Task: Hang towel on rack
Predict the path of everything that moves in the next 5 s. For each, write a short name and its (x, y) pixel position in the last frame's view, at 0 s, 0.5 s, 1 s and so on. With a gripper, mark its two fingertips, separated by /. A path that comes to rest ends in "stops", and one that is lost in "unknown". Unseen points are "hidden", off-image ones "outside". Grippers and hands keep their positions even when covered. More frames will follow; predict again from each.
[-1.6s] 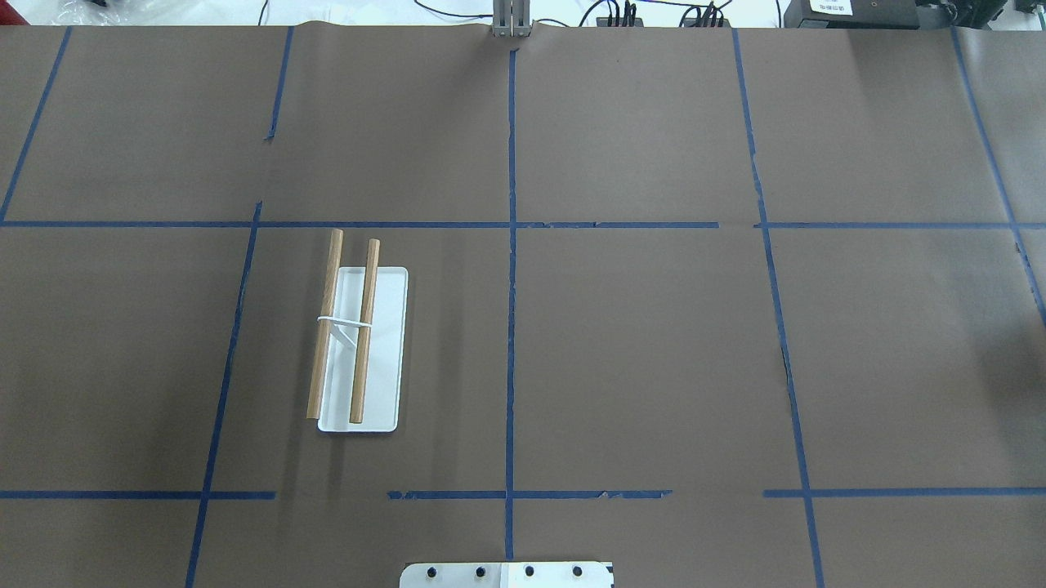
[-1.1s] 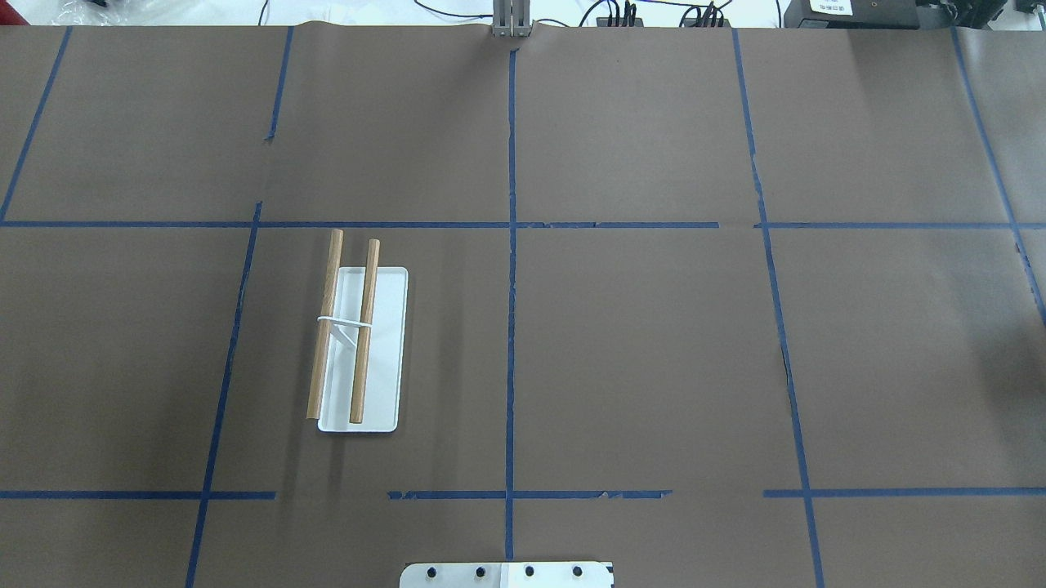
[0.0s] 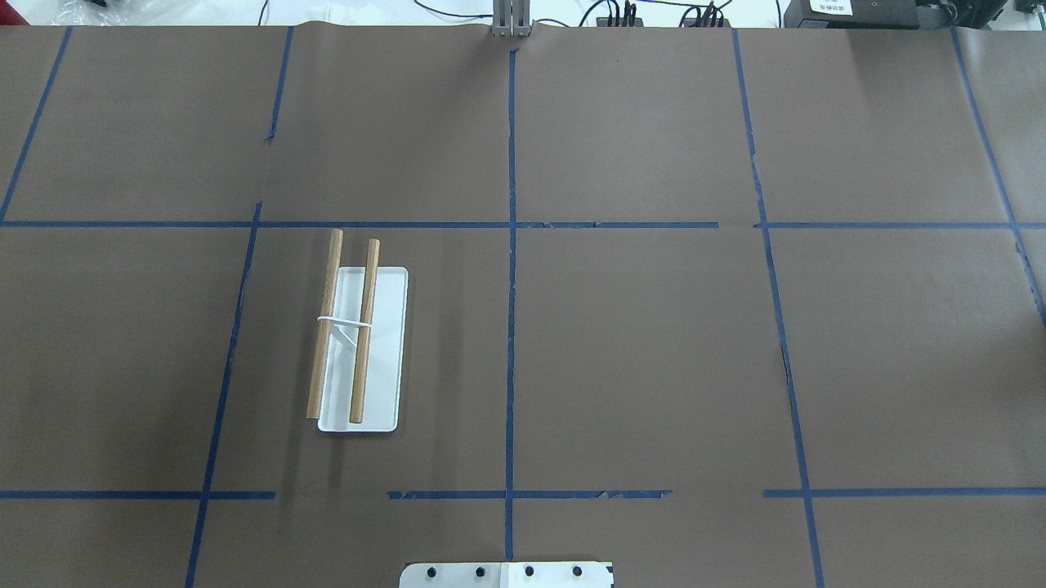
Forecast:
purple towel: hidden hidden hidden hidden (1028, 252) (965, 119) (824, 75) (706, 59) (606, 65) (533, 79) (507, 83)
robot's left gripper: outside outside outside outside outside outside outside (22, 70)/(75, 58) (131, 65)/(174, 31) (256, 106)/(290, 50) (331, 145)/(361, 73)
robot's right gripper: outside outside outside outside outside (991, 59)/(994, 60) outside outside outside outside outside

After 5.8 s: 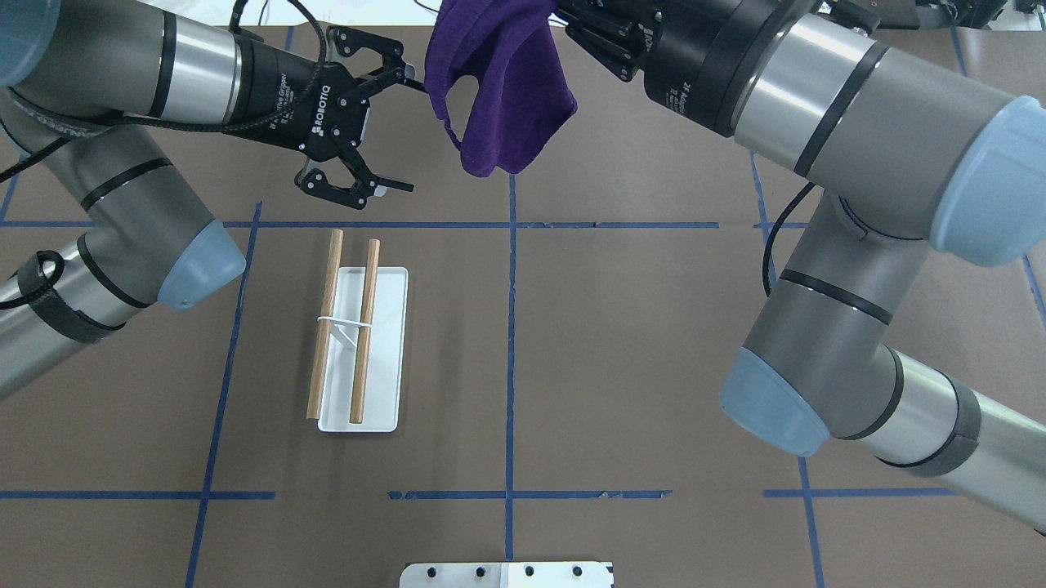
purple towel: (500, 78) (503, 82) (507, 85) (506, 85) (504, 84) (504, 83) (514, 88) (519, 91) (517, 91) (495, 127) (483, 137)
robot's left gripper: (410, 182)/(433, 96) (430, 174)/(448, 82) (443, 167)/(460, 72) (445, 161)/(460, 71) (448, 160)/(463, 66) (448, 160)/(464, 65) (459, 139)/(468, 88) (461, 113)/(462, 108) (456, 106)/(457, 101) (444, 87)/(445, 82) (442, 87)/(443, 82)
robot's right gripper: outside outside outside outside outside outside outside outside outside/(544, 2) outside/(607, 38) (691, 10)/(712, 65)

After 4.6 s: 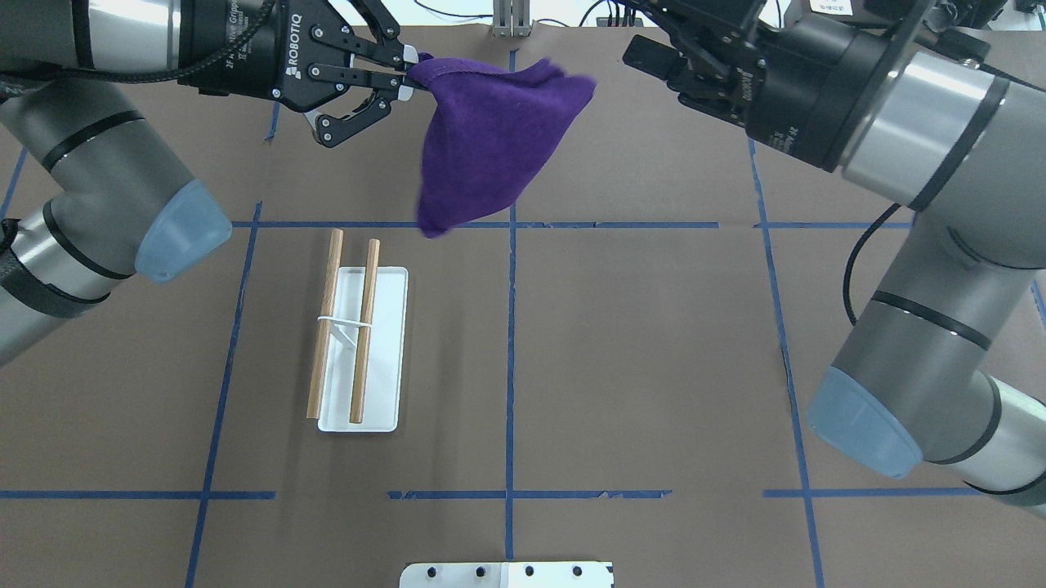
purple towel: (490, 134) (474, 140) (432, 160) (454, 183) (499, 228) (463, 264) (426, 299) (392, 300) (353, 296) (345, 296) (345, 296)
robot's left gripper: (443, 86)/(444, 81) (440, 88)/(441, 83) (411, 105)/(412, 99) (439, 127)/(440, 123) (486, 182)/(488, 180) (463, 217)/(467, 216) (420, 249)/(422, 248) (342, 263)/(345, 262) (288, 270)/(291, 269) (269, 277)/(272, 276) (265, 285)/(268, 285)
robot's right gripper: outside/(627, 43) (717, 15)/(738, 66) (802, 39)/(830, 74) (860, 70)/(899, 96) (936, 64)/(993, 84) (996, 99)/outside (1038, 154)/outside outside outside stops

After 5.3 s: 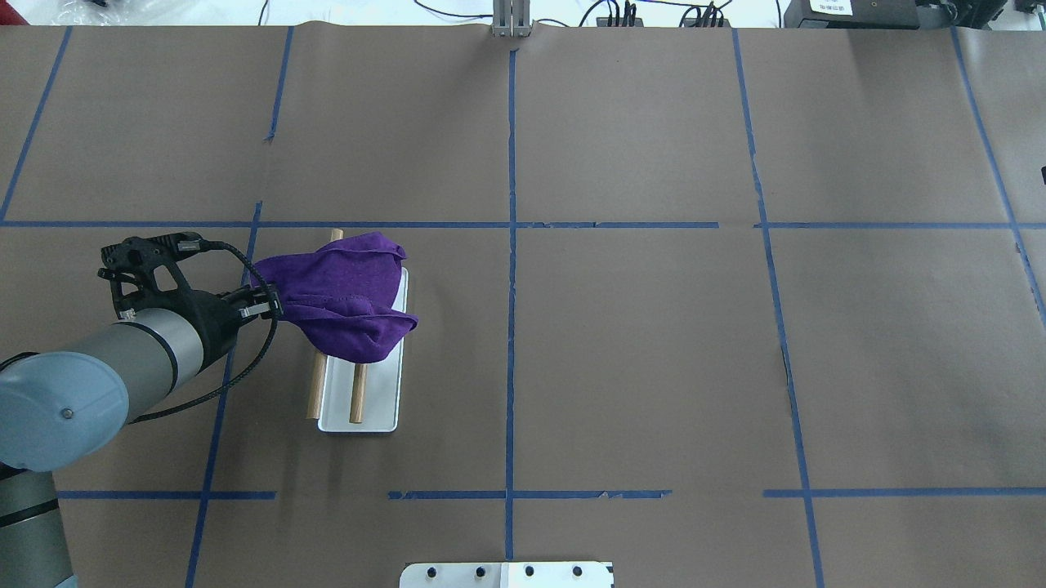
robot's left gripper: (258, 289)/(269, 287) (225, 295)/(291, 286) (195, 270)/(263, 264) (102, 220)/(175, 222) outside/(42, 183) outside outside outside outside outside outside
robot's right gripper: (1041, 175)/outside (1041, 177)/outside outside outside outside outside outside outside outside outside outside

